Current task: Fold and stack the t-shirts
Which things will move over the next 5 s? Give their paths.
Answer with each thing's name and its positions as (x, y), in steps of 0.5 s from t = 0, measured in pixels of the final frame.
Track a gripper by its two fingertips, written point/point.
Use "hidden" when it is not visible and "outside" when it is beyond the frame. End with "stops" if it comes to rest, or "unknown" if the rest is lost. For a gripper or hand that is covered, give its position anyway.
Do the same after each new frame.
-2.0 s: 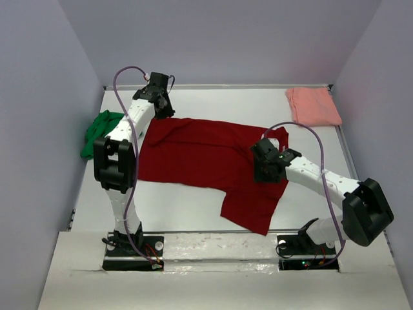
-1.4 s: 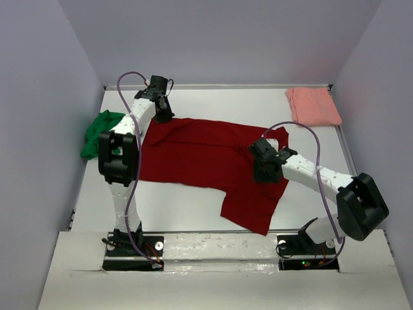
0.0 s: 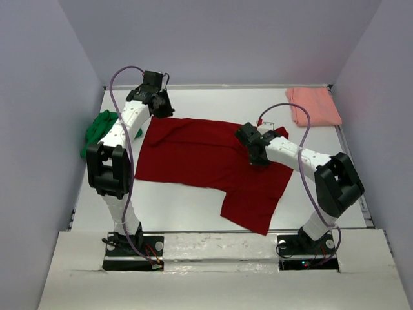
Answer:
robot's left gripper: (171, 115)/(172, 115) (175, 117)/(176, 117) (176, 118)/(177, 118) (176, 123)/(177, 122) stops
robot's right gripper: (262, 162)/(262, 162) (269, 139)/(269, 139) (276, 129)/(276, 129) (266, 130)/(278, 131) (249, 151)/(258, 151) (248, 154)/(257, 154) (251, 156)/(255, 156) (253, 157)/(253, 157) (235, 155)/(235, 155) (233, 161)/(233, 161) (231, 172)/(240, 170)

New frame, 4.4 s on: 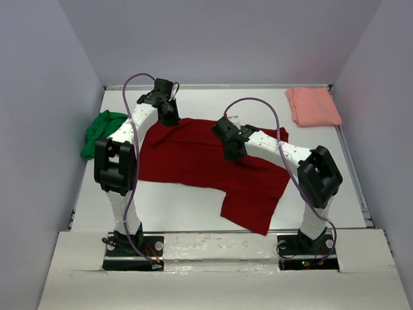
dark red t-shirt: (219, 167) (219, 167) (219, 167) (219, 167) (219, 167) (219, 167) (220, 163) (221, 157) (221, 153) stops
robot's left gripper: (177, 125)/(178, 125) (179, 125)/(180, 125) (177, 117)/(177, 117) (181, 119)/(181, 119) (173, 119)/(173, 119) (173, 124)/(173, 124) (172, 125)/(172, 125) (167, 125)/(167, 125) (166, 122)/(166, 122) (157, 115)/(163, 113) (157, 120)/(166, 117)
robot's right gripper: (233, 158)/(233, 158) (228, 173)/(240, 171) (264, 145)/(264, 145) (270, 133)/(270, 133) (278, 134)/(278, 134) (273, 141)/(273, 141) (271, 138)/(271, 138) (268, 127)/(268, 127) (268, 122)/(268, 122) (270, 120)/(272, 120) (272, 133)/(286, 136)

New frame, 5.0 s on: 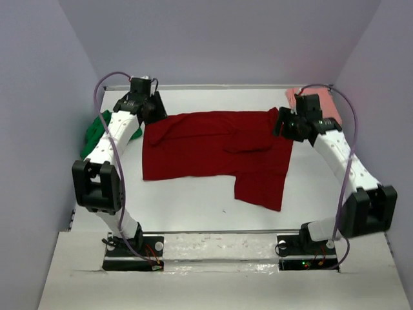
robot's left gripper: (157, 120)/(166, 117) (153, 151)/(160, 146) (141, 160)/(149, 154) (141, 159)/(148, 153) (142, 158)/(149, 152) (142, 158)/(149, 152) (140, 160)/(148, 154) (134, 176)/(143, 169) (145, 182)/(152, 176) (144, 181)/(152, 176) (147, 179)/(147, 179)
robot's right gripper: (272, 133)/(285, 136) (269, 169)/(279, 176) (275, 193)/(285, 202) (274, 203)/(284, 212) (275, 205)/(281, 211) (276, 204)/(276, 204) (275, 200)/(275, 200) (274, 190)/(274, 190) stops

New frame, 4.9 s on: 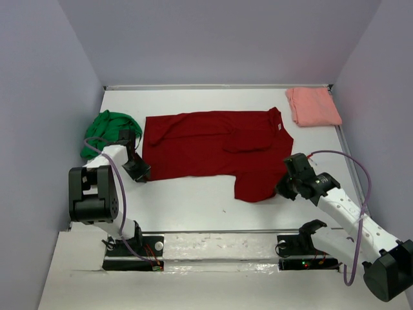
dark red t-shirt: (221, 151) (221, 150) (218, 144) (218, 139) (218, 134) (218, 133) stops
robot's left gripper: (146, 181)/(148, 179) (146, 176)/(146, 176) (143, 169)/(143, 169) (142, 156)/(142, 156) (143, 145)/(143, 145) (146, 145)/(146, 145) (147, 135)/(147, 135) (149, 136)/(149, 136) (150, 134)/(150, 134) (147, 134)/(153, 130) (140, 135)/(152, 126)
robot's right gripper: (275, 189)/(275, 189) (278, 188)/(278, 188) (287, 150)/(287, 150) (289, 138)/(289, 138) (296, 120)/(296, 120) (294, 116)/(294, 116) (290, 108)/(290, 108) (287, 106)/(287, 106) (282, 101)/(282, 101) (280, 106)/(280, 106) (282, 102)/(285, 103)

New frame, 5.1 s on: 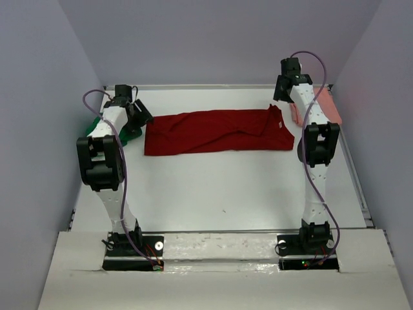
robot's left gripper: (140, 133)/(152, 124) (157, 121)/(170, 114) (161, 124)/(174, 116) (160, 124)/(173, 117) (160, 124)/(173, 117) (162, 127)/(175, 120) (164, 126)/(177, 120) (165, 127)/(178, 121) (170, 124)/(170, 124) (174, 126)/(174, 126) (173, 119)/(173, 119)
robot's right gripper: (279, 100)/(289, 101) (274, 113)/(274, 113) (257, 129)/(265, 130) (256, 133)/(262, 134) (257, 136)/(257, 136) (246, 121)/(246, 121) (239, 117)/(245, 116) (233, 112)/(249, 109) (254, 105)/(254, 105) (257, 127)/(257, 127) (258, 137)/(258, 137)

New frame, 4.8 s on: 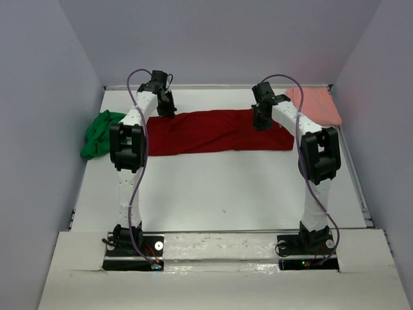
robot's left gripper: (174, 117)/(174, 117) (175, 121)/(175, 121) (179, 127)/(179, 127) (172, 138)/(172, 138) (172, 154)/(172, 154) (174, 138)/(174, 138) (175, 129)/(175, 129) (174, 141)/(174, 141) (184, 153)/(184, 153) (187, 153)/(187, 153) (185, 148)/(185, 148)
robot's right gripper: (258, 130)/(258, 130) (257, 137)/(257, 137) (258, 132)/(258, 132) (257, 131)/(257, 131) (257, 125)/(257, 125) (256, 123)/(256, 123) (256, 123)/(256, 123) (251, 122)/(259, 122) (243, 114)/(253, 112) (242, 133)/(242, 133) (233, 138)/(233, 138)

